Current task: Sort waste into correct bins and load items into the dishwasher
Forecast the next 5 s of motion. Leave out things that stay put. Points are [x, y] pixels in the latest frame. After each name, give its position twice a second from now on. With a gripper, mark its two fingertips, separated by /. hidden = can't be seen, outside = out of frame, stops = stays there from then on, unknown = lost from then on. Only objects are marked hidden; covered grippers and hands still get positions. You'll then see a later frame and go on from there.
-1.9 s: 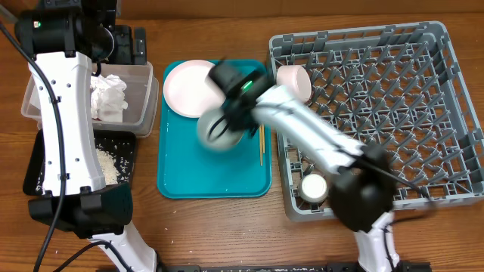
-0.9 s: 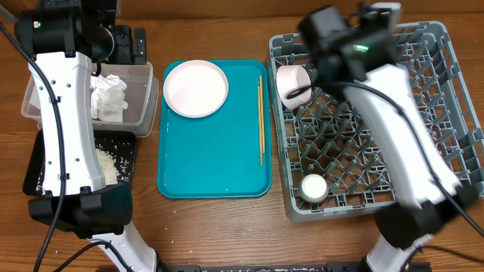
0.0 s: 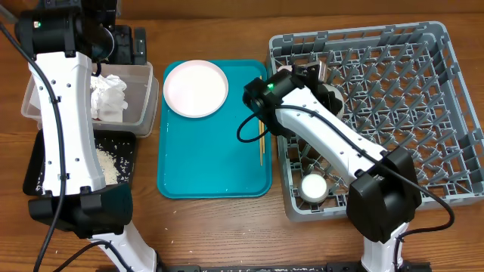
white bowl: [326, 101] [336, 85] [330, 92] [332, 104] [323, 108] [318, 120] [309, 133] [304, 128] stops
robot's right gripper: [342, 106]/[342, 106] [351, 87]/[351, 87] [345, 98]/[345, 98] [348, 113]/[348, 113] [337, 116]/[337, 116] [335, 123]/[336, 123] [314, 138]/[344, 140] [292, 123]/[327, 127] [231, 91]/[267, 95] [214, 78]/[237, 81] [217, 101]/[233, 103]

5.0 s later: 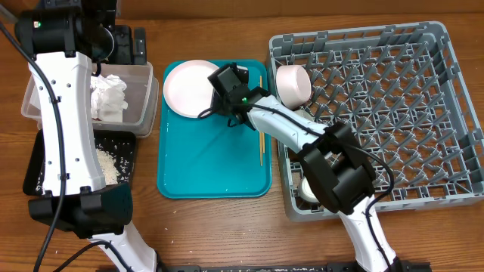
pink plate: [195, 88] [197, 91] [199, 107] [253, 36] [358, 26] [350, 49] [339, 65] [335, 63] stops
robot's right gripper: [217, 101]/[233, 103] [224, 104]/[229, 105] [233, 104]/[234, 104] [306, 29]/[306, 29] [392, 21]/[392, 21] [379, 42]/[379, 42] [351, 53]/[367, 48] [317, 57]/[356, 47] [268, 49]/[298, 42] [225, 107]/[252, 97] [235, 117]/[261, 107]

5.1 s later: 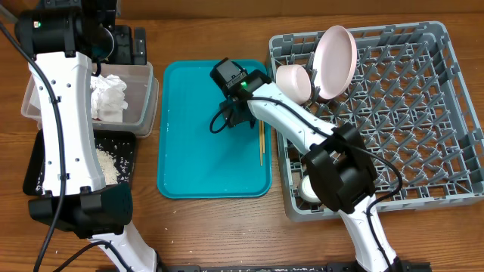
wooden chopstick: [260, 125] [260, 125] [260, 125] [252, 126] [248, 126] [247, 127] [249, 129] [247, 121] [244, 91] [240, 130] [239, 138]
wooden chopstick: [262, 114] [262, 114] [262, 114] [256, 114] [251, 114] [246, 115] [247, 118] [245, 109] [241, 83] [220, 119] [197, 130]
robot's right gripper: [236, 116]/[262, 107] [238, 114]/[264, 106] [240, 121]/[265, 113] [240, 125]/[260, 118] [242, 125]/[255, 121] [245, 124]/[249, 123] [248, 126]/[251, 125] [245, 118]/[249, 117] [242, 94]/[247, 93] [241, 93]/[246, 91] [207, 114]/[223, 108]

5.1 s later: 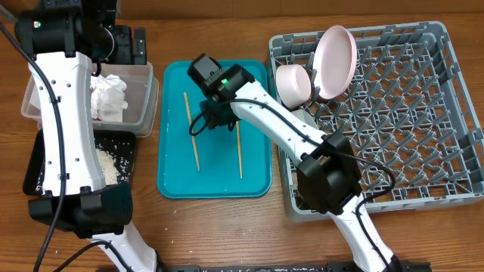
wooden chopstick: [238, 138] [238, 138] [244, 140] [255, 94] [319, 118] [333, 137] stops
wooden chopstick: [192, 131] [172, 136] [172, 136] [172, 136] [172, 136] [172, 136] [172, 136] [172, 136] [172, 136] [178, 135] [196, 131]
robot's right gripper: [214, 121]/[231, 115] [234, 129]/[243, 126] [241, 126]/[241, 126] [255, 75]/[255, 75] [328, 100]/[328, 100] [330, 115]/[351, 111] [238, 81]/[260, 74] [172, 130]/[189, 119] [166, 147]/[183, 134] [179, 142]/[183, 140] [211, 131]/[211, 131]

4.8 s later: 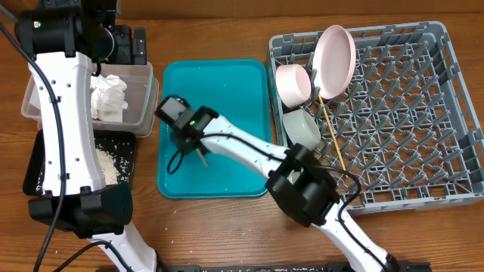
wooden chopstick: [188, 134] [208, 127] [213, 117] [217, 107] [222, 97] [291, 57] [324, 125] [326, 144] [327, 148] stops
robot's right gripper: [194, 137]/[194, 137] [212, 126]/[224, 119] [197, 152]/[206, 140] [211, 148]/[211, 148] [236, 107]/[236, 107] [301, 74]/[301, 74] [335, 142]/[335, 142] [322, 147]/[352, 143] [334, 109]/[384, 108] [397, 105]/[459, 109] [394, 112]/[448, 111]

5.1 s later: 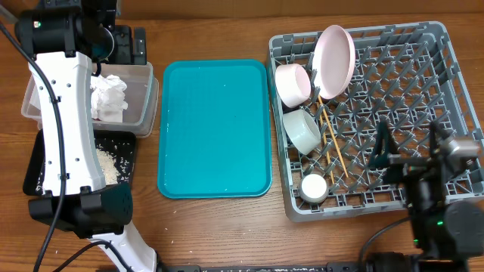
robot's left gripper: [99, 52]/[144, 51] [99, 52]/[144, 51] [99, 52]/[144, 51] [106, 50]/[151, 51] [123, 41]/[172, 48] [137, 125]/[180, 131] [137, 154]/[179, 159] stops
robot's right gripper: [381, 122]/[430, 121] [353, 151]/[391, 150] stops

